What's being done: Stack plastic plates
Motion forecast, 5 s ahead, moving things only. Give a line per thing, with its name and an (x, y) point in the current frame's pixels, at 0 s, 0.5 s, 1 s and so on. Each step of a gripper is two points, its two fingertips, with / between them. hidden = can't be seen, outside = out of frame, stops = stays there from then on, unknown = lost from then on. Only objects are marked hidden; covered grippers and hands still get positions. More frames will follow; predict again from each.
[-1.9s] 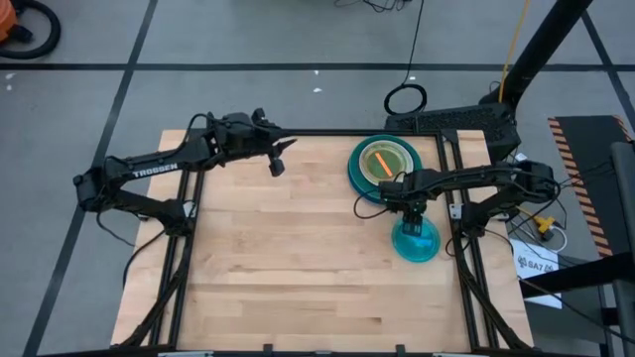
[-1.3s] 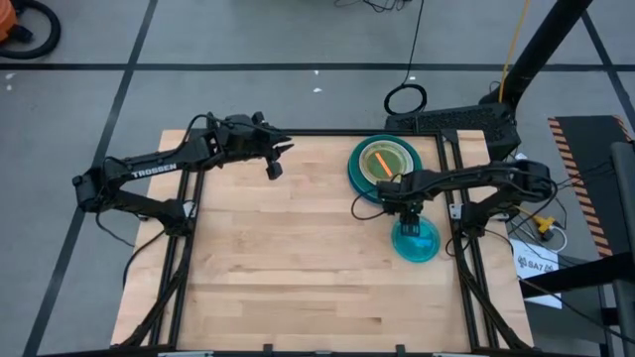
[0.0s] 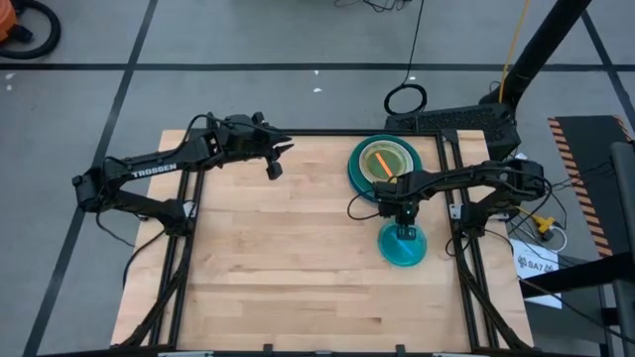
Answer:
translucent teal plate with blue tape: (402, 243) (374, 238) (347, 208) (346, 172) (381, 165) stops
robot's left gripper: (292, 139)/(294, 144) (292, 139)/(294, 144) (292, 139)/(294, 144) (292, 138)/(294, 144) (292, 139)/(294, 144) (291, 140)/(293, 145) (291, 140)/(293, 146) (291, 141)/(293, 146) (290, 143)/(291, 148) (285, 156)/(287, 161) (293, 203)/(293, 209)
robot's right gripper: (400, 222)/(400, 222) (382, 219)/(382, 219) (358, 187)/(358, 187) (362, 156)/(362, 156) (391, 154)/(391, 154) (402, 153)/(402, 153) (400, 152)/(400, 152) (399, 153)/(402, 152) (398, 153)/(403, 151) (395, 148)/(399, 145) (373, 161)/(375, 155)

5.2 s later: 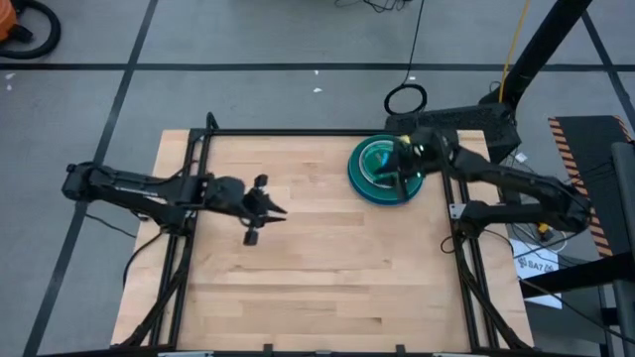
robot's left gripper: (288, 213)/(287, 219) (254, 209)/(253, 215) (227, 193)/(227, 199) (234, 194)/(234, 201) (250, 204)/(250, 210) (250, 199)/(251, 205) stops
robot's right gripper: (371, 179)/(372, 172) (377, 200)/(376, 192) (391, 205)/(390, 197) (399, 209)/(398, 200) (399, 209)/(399, 200) (400, 211)/(399, 207) (402, 209)/(401, 205) (404, 214)/(402, 210) (399, 217)/(398, 212) stops

